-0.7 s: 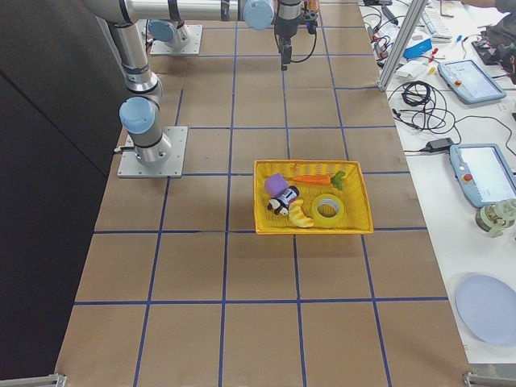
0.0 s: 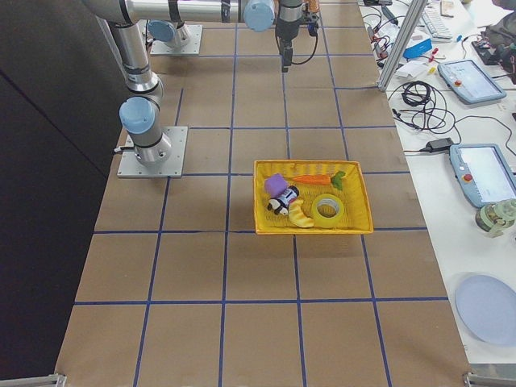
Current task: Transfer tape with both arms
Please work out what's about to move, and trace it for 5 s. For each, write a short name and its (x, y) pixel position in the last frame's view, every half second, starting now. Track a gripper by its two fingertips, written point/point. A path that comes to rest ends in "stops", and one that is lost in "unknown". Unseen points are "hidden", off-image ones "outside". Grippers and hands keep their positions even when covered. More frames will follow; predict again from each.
yellow tape roll: (327, 210) (327, 210) (327, 210) (327, 210) (327, 210) (323, 187) (318, 158) (305, 132) (289, 107) (273, 83) (268, 77)
black robot gripper: (285, 73)/(285, 68) (306, 114)/(310, 109) (325, 156)/(330, 150) (331, 195)/(329, 190) (330, 210)/(326, 204) (324, 183)/(321, 178) (318, 150)/(316, 146) (309, 125)/(307, 121) (298, 103)/(297, 98) (288, 81)/(287, 75) (290, 81)/(290, 75)

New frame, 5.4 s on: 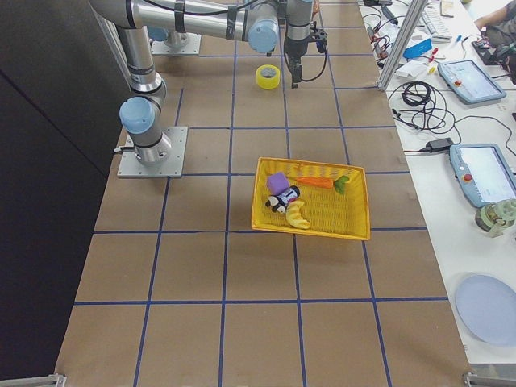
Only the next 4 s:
yellow tape roll: (268, 77) (271, 68) (274, 59) (277, 50) hidden hidden hidden hidden hidden
black robot gripper: (294, 88)/(295, 81) (290, 86)/(291, 80) (286, 85)/(286, 79) (281, 83)/(281, 77) stops

